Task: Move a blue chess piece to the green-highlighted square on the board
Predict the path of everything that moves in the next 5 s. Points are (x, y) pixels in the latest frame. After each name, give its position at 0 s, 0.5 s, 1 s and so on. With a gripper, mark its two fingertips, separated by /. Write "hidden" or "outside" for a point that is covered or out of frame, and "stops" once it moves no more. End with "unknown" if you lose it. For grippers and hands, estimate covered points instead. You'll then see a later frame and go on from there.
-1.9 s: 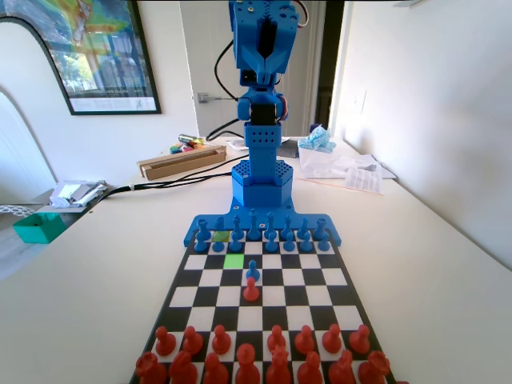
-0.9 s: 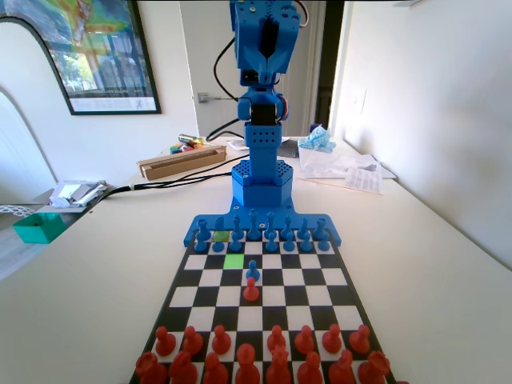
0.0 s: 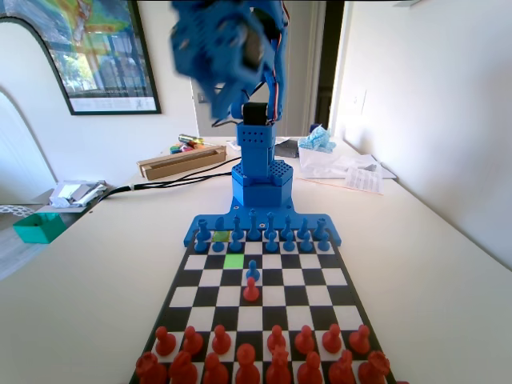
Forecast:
gripper: (214, 146)/(214, 146) (198, 201)/(198, 201) (213, 205)/(213, 205) (214, 207)/(214, 207) (219, 216)/(227, 220) (217, 225)/(226, 229) (220, 229)/(229, 233) (222, 233)/(230, 237) (222, 234)/(230, 238) (218, 234)/(226, 237) (219, 238)/(227, 241)

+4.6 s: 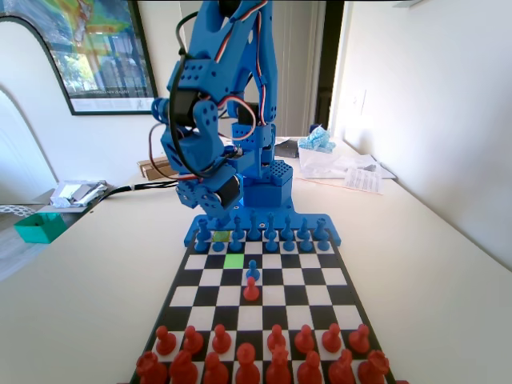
blue chess knight: (220, 228) (220, 228) (220, 228) (220, 227) (213, 221) (205, 223) (214, 243) (223, 255) (233, 254) stops
gripper: (218, 234)/(226, 238) (219, 238)/(228, 242) (217, 242)/(223, 245) (219, 240)/(220, 241) (214, 230)/(215, 230) (194, 227)/(195, 227) (199, 264)/(200, 265) (221, 266)/(222, 266) (231, 263)/(232, 264) (233, 266)/(234, 266) (233, 265)/(240, 268)

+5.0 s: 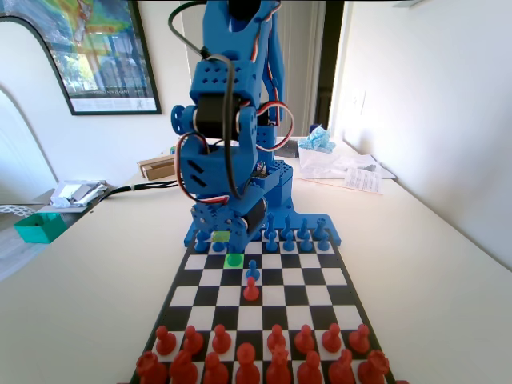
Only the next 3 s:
gripper: (233, 265)/(240, 268) (223, 248)/(232, 252) (230, 143)/(242, 143) (249, 89)/(260, 90) (257, 97)/(260, 98) (257, 92)/(257, 92) (257, 92)/(257, 92)

